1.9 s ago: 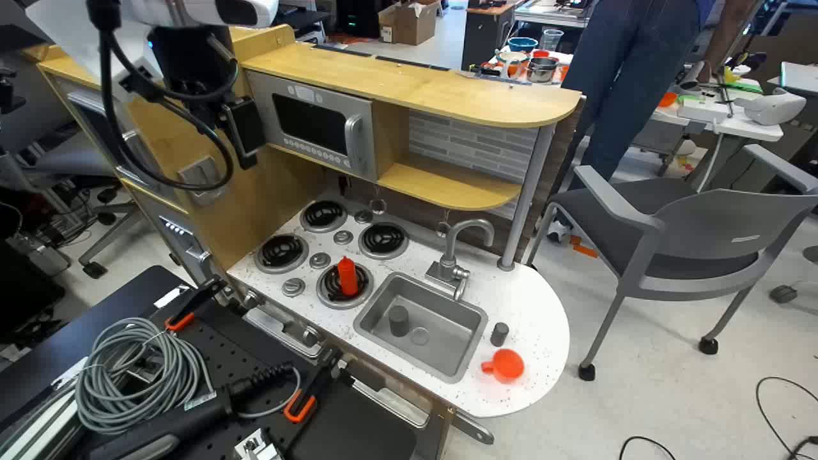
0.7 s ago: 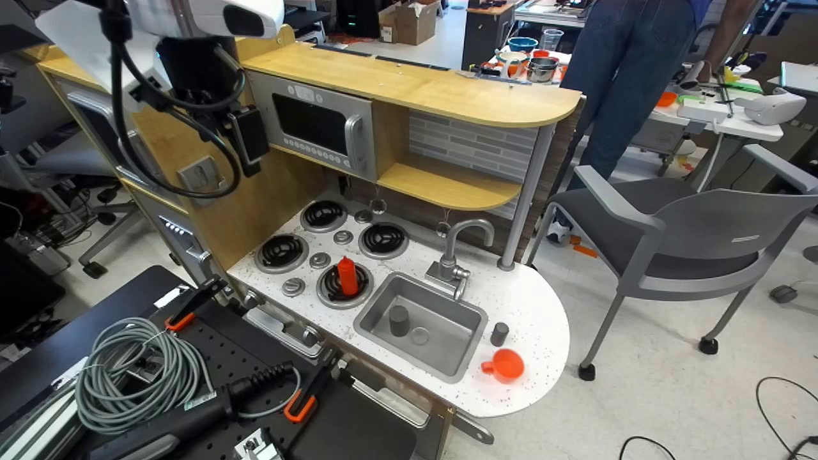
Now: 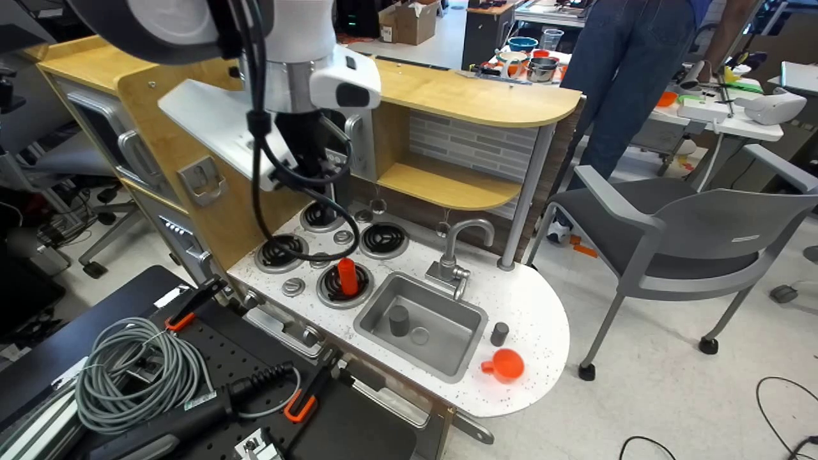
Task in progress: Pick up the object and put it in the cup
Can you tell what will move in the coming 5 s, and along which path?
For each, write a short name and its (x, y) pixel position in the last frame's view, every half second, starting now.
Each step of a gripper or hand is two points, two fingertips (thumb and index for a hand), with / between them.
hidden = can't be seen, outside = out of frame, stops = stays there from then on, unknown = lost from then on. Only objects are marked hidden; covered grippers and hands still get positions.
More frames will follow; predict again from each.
gripper: (328, 220)/(283, 189) (412, 254)/(367, 229) (471, 281)/(427, 259) (520, 309)/(476, 290) (531, 324)/(488, 306) (530, 328)/(487, 311) (527, 332)/(484, 316) (526, 335)/(484, 320) (525, 339)/(482, 325) (525, 341)/(486, 328) (514, 341)/(499, 337)

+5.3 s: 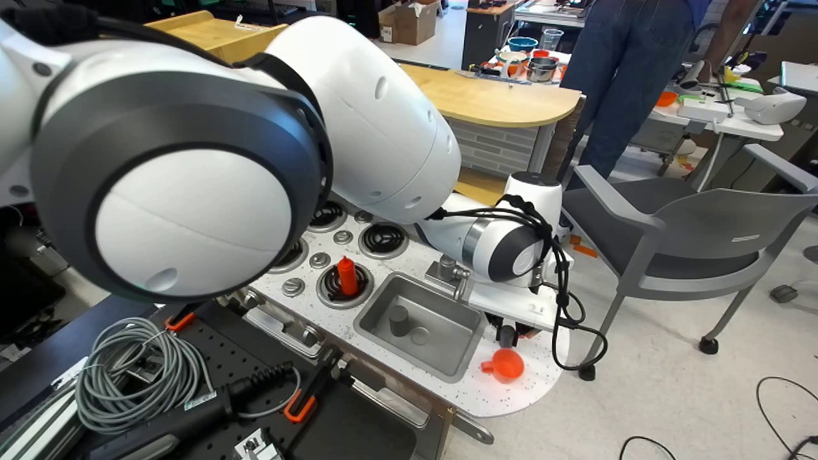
small gray cylindrical shaker: (507, 336) (533, 332) (543, 341) (513, 349) (497, 345) (500, 342) (509, 345) (513, 350) (512, 355) (510, 362) (508, 365)
gray office chair: (684, 249) (684, 249) (684, 249) (684, 249) (684, 249) (684, 249) (689, 251) (694, 253) (695, 254) (697, 258) (699, 261)
human hand on the right: (694, 77)/(700, 86) (694, 77)/(700, 86) (694, 77)/(700, 85) (694, 75)/(701, 84) (695, 64)/(705, 73) (699, 60)/(711, 69) (678, 89)/(678, 103) (729, 98)/(721, 112) outside outside outside
gripper: (514, 342)/(500, 337) (542, 336)/(526, 331) (551, 351)/(534, 345) (519, 355)/(503, 349) (502, 351)/(487, 346) (506, 347)/(491, 342) (517, 353)/(501, 347) (521, 357)/(505, 351) (521, 362)/(505, 356) (517, 366)/(501, 360) (527, 370)/(491, 354)

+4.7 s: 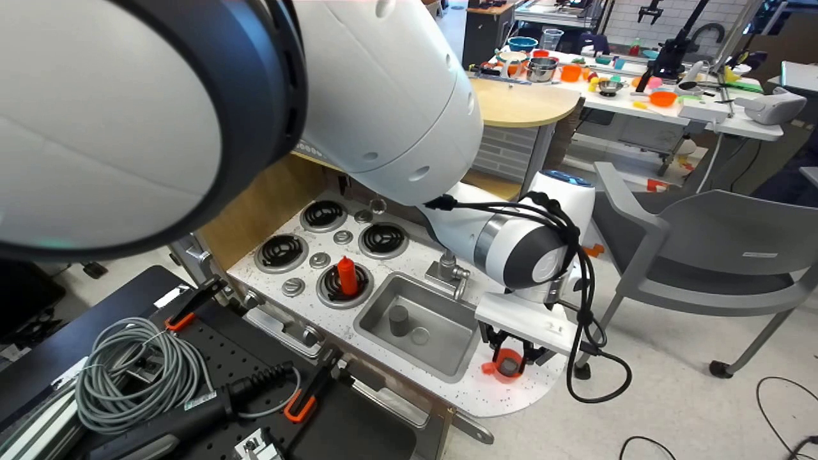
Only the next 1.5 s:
gripper: (520, 368)/(497, 359) (534, 369)/(487, 349) (549, 352)/(499, 332) (565, 368)/(509, 345)

